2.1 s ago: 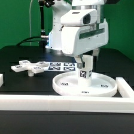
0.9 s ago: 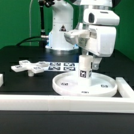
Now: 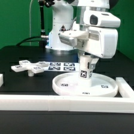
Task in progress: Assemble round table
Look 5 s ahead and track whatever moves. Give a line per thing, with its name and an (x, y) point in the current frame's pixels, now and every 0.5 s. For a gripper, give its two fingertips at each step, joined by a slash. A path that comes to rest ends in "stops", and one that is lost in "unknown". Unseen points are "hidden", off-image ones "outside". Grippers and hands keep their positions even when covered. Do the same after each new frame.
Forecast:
gripper: (90, 69)/(83, 65) (89, 69)/(85, 65) (85, 68)/(88, 64) (81, 67)/(90, 65) (80, 66)/(92, 65) (80, 65)/(93, 66) (81, 65)/(92, 67) (81, 65)/(90, 68) (85, 65)/(88, 68) (86, 64)/(91, 69) (85, 57)/(92, 61)

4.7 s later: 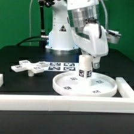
gripper: (88, 62)/(96, 67) (87, 56)/(95, 61) (87, 55)/(99, 58) (84, 51)/(97, 52) (82, 51)/(99, 52) (76, 53)/(96, 51) (59, 54)/(79, 52) (41, 53)/(61, 52) (37, 56)/(57, 56) (27, 57)/(46, 57) (24, 62)/(43, 62)

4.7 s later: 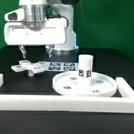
white cross-shaped table base: (30, 67) (30, 67) (30, 67) (30, 67) (30, 67) (31, 67) (34, 65) (50, 57) (67, 48) (78, 40) (82, 40)
gripper: (27, 58)/(46, 58) (23, 63)/(41, 63) (22, 64)/(40, 64) (22, 65)/(40, 65) (22, 66)/(40, 67) (24, 67)/(39, 67) (25, 67)/(38, 67) (42, 59)/(54, 58) (67, 43)/(80, 43) (68, 40)/(82, 40) (75, 38)/(90, 37)

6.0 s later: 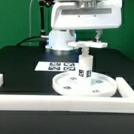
white cross-shaped table base: (86, 46) (87, 47) (87, 49) (87, 52) (86, 52) stops
gripper: (78, 45)/(93, 45) (79, 46)/(94, 45) (80, 48)/(94, 48) (79, 52)/(93, 51) (79, 52)/(93, 51) (79, 52)/(93, 51) (78, 52)/(94, 52) (79, 52)/(92, 52) (83, 52)/(91, 52) (85, 52)/(88, 53) (87, 52)/(83, 53)

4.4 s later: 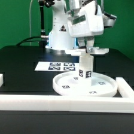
gripper: (84, 52)/(89, 53) (87, 52)/(84, 53) (90, 51)/(81, 53) (95, 47)/(84, 50) (96, 40)/(89, 42) (92, 42)/(101, 42) (88, 43)/(105, 40) (90, 43)/(113, 40) (89, 44)/(110, 40) (88, 48)/(103, 42) (88, 48)/(97, 42)

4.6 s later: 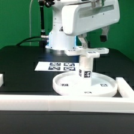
gripper: (88, 48)/(102, 42) (87, 48)/(96, 43) (81, 51)/(93, 45) (80, 53)/(92, 48) (81, 55)/(91, 50) (82, 54)/(89, 51) (80, 54)/(90, 51) (78, 53)/(92, 52) (78, 53)/(92, 53) (81, 53)/(92, 53) (83, 53)/(91, 53)

